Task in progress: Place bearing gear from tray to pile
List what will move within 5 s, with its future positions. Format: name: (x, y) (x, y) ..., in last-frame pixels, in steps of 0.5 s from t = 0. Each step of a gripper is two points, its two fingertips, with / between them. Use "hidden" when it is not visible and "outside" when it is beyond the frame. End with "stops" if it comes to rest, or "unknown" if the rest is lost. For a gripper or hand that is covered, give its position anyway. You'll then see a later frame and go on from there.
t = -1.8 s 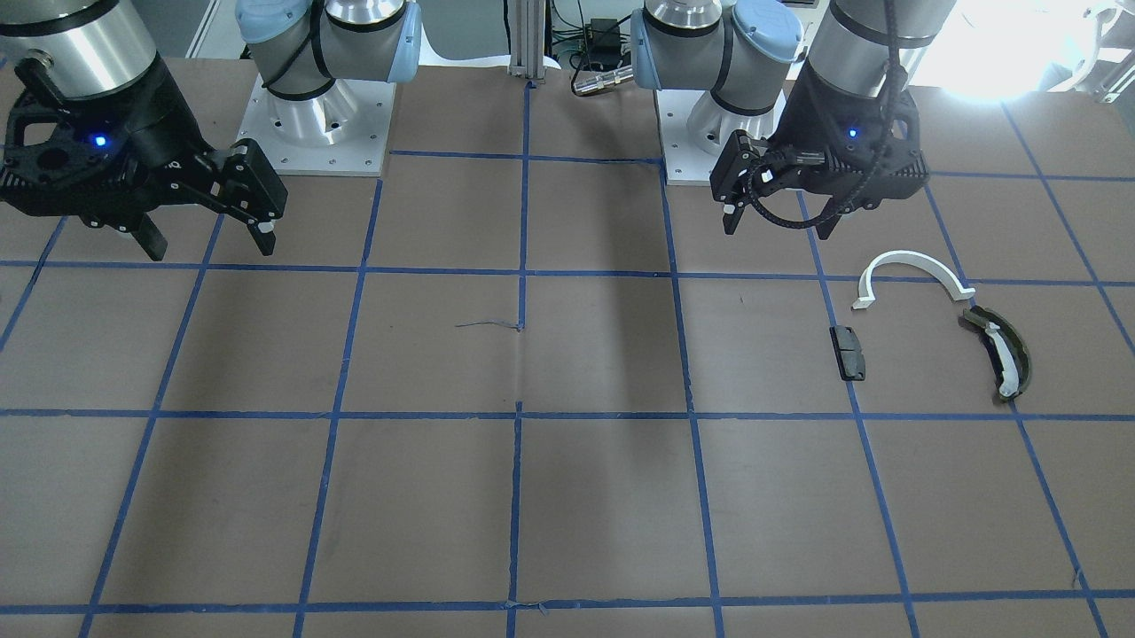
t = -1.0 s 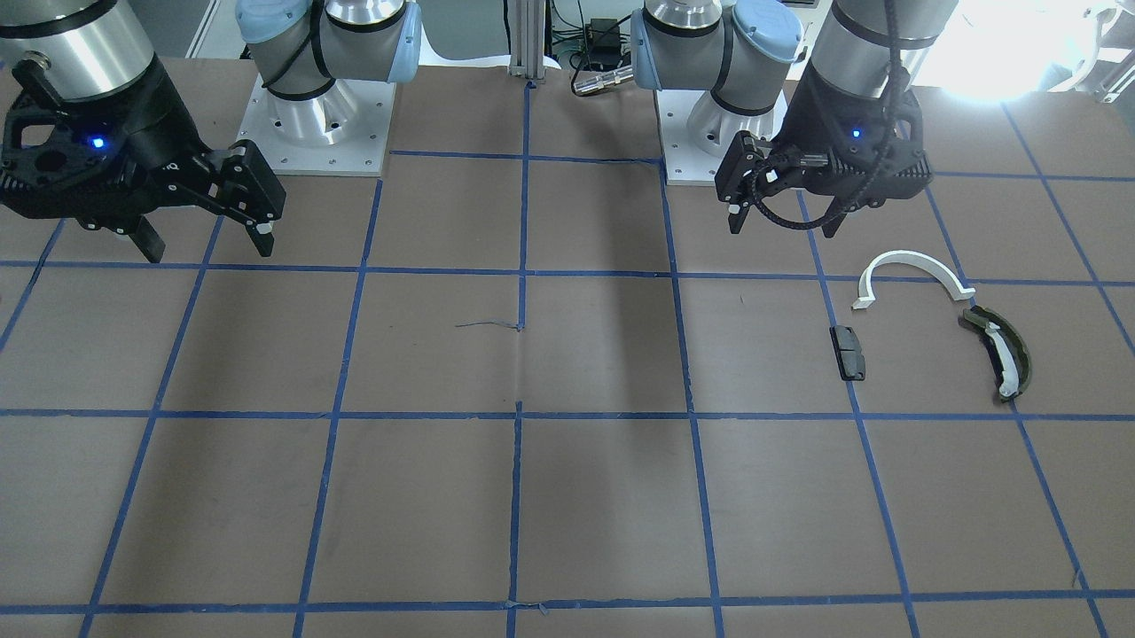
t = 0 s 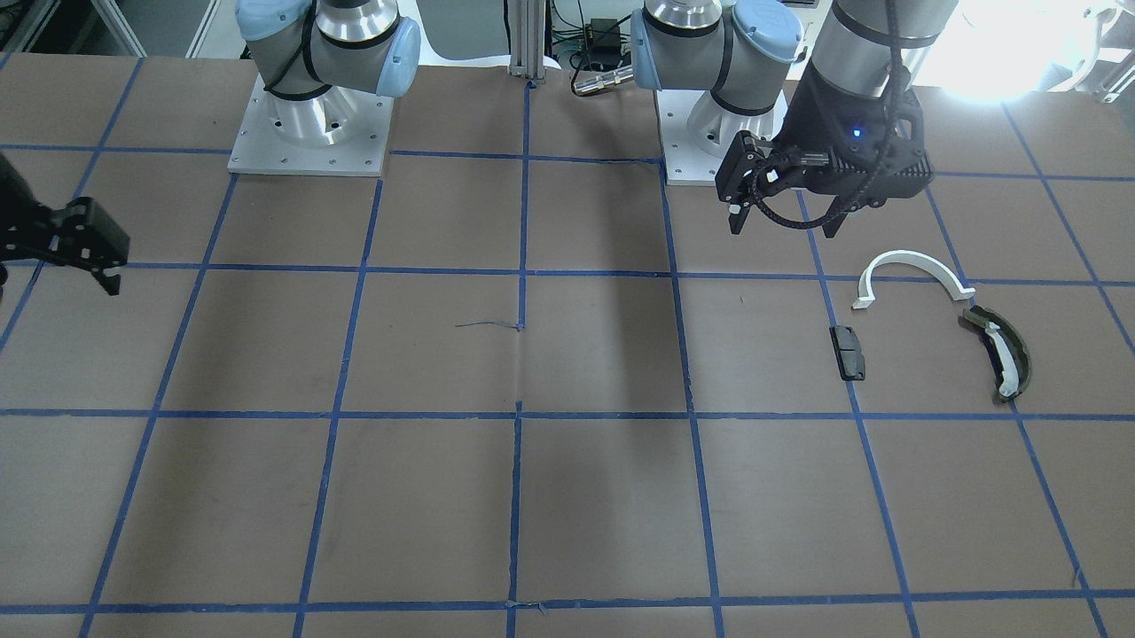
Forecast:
robot's right gripper: (109, 286)/outside outside outside outside outside outside outside outside outside (93, 440)/(71, 453) (322, 448)/(302, 455)

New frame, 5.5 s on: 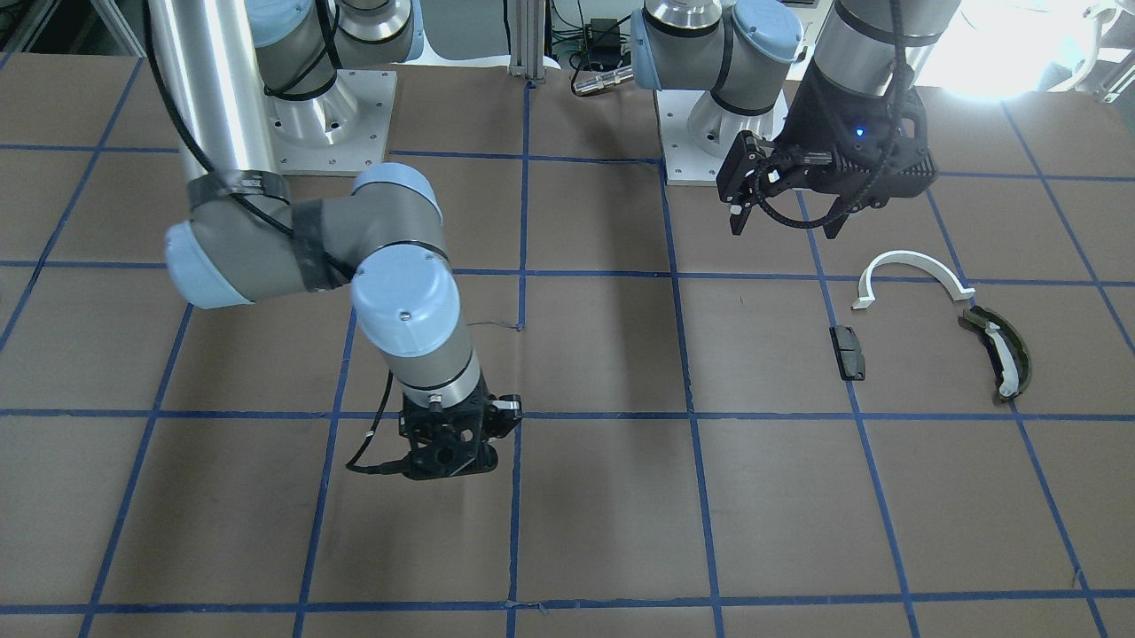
robot's left gripper: (822, 235)/(736, 232) (821, 235)/(736, 232) (818, 241)/(733, 238) (792, 259)/(709, 258) (676, 345)/(601, 352) (566, 403)/(497, 407) (544, 418)/(480, 421) (541, 423)/(482, 426) (525, 430)/(504, 431) (531, 434)/(514, 435) (647, 428)/(629, 429)
robot's right gripper: (480, 442)/(462, 444) (517, 420)/(501, 421) (522, 411)/(482, 413) (401, 390)/(324, 385) (184, 372)/(97, 367) outside outside outside outside outside outside

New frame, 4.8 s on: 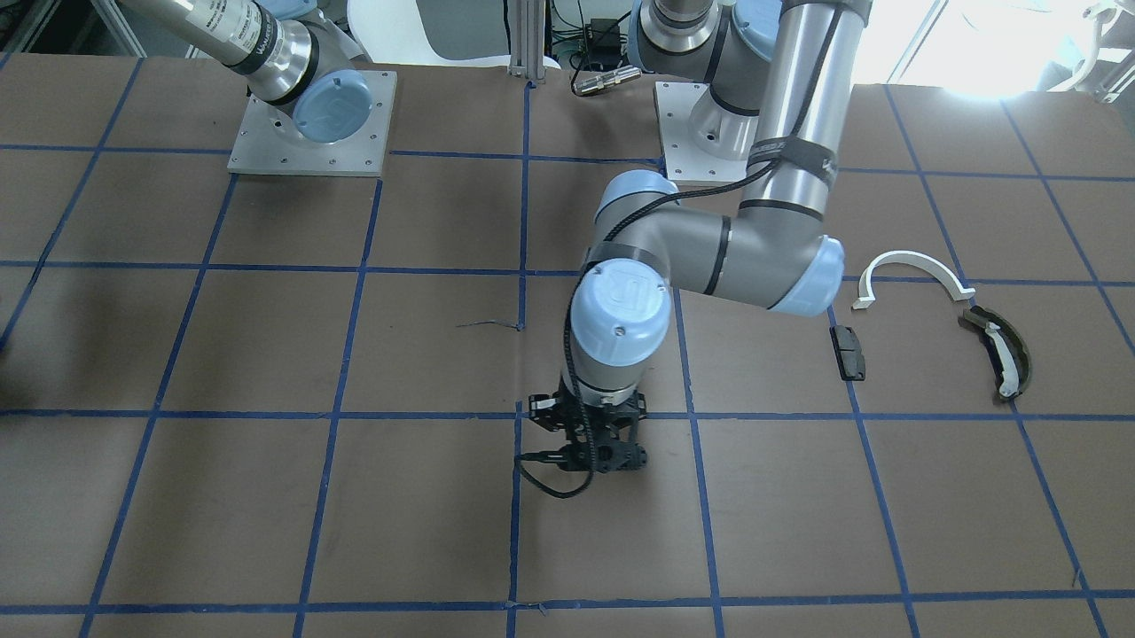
robot's left gripper: (584, 436)/(566, 436) (749, 408)/(731, 409) (860, 362)/(844, 362) (896, 343)/(882, 342) (914, 345)/(900, 344) (947, 345)/(911, 342) (974, 350)/(911, 339) (885, 381)/(819, 369) (723, 400)/(656, 399) (616, 418)/(550, 421) (559, 416)/(495, 417)
robot's right gripper: outside outside outside (102, 380)/(78, 386) (337, 388)/(317, 391) (522, 408)/(504, 409) (521, 417)/(468, 415) (376, 372)/(287, 363) (242, 274)/(141, 260) (265, 239)/(168, 230) (285, 241)/(193, 234)

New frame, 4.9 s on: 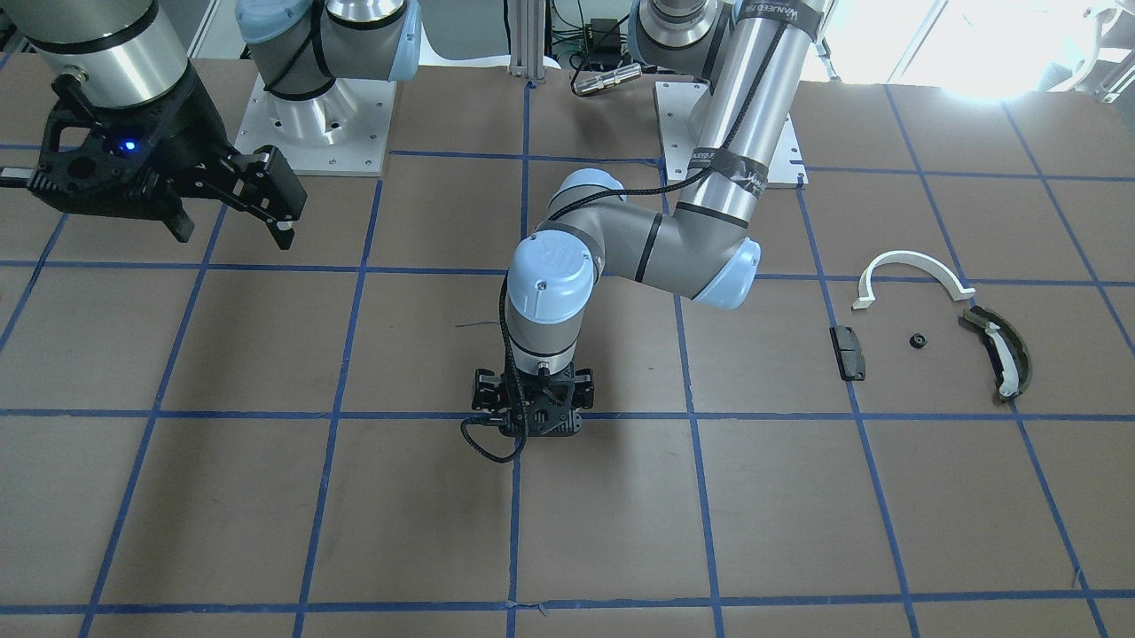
robot's left gripper: (562, 420)/(497, 421) (555, 413)/(494, 413) (543, 421)/(503, 421) (533, 421)/(514, 421) (568, 422)/(551, 422) (726, 398)/(708, 398) (860, 369)/(844, 368) (926, 346)/(911, 344) (923, 343)/(908, 342) (911, 339)/(897, 338) (923, 337)/(893, 335)

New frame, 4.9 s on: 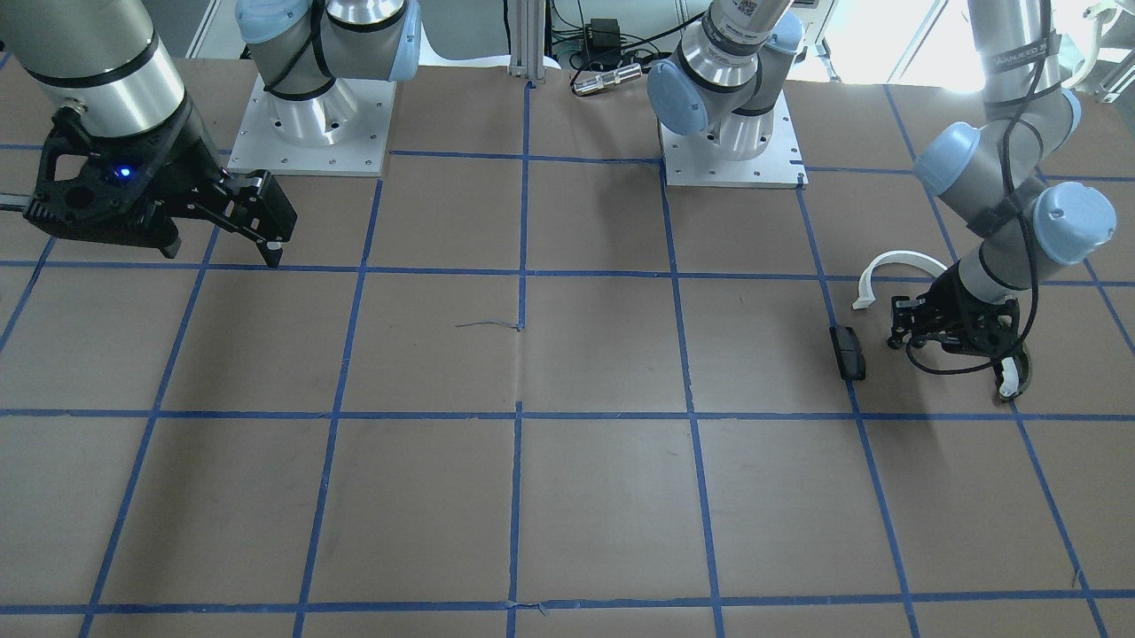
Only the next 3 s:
robot's left gripper: (916, 337)/(893, 335) (954, 349)/(903, 344) (929, 335)/(867, 330) (849, 284)/(767, 286) (810, 244)/(726, 242) (815, 221)/(732, 219) (818, 216)/(735, 214)

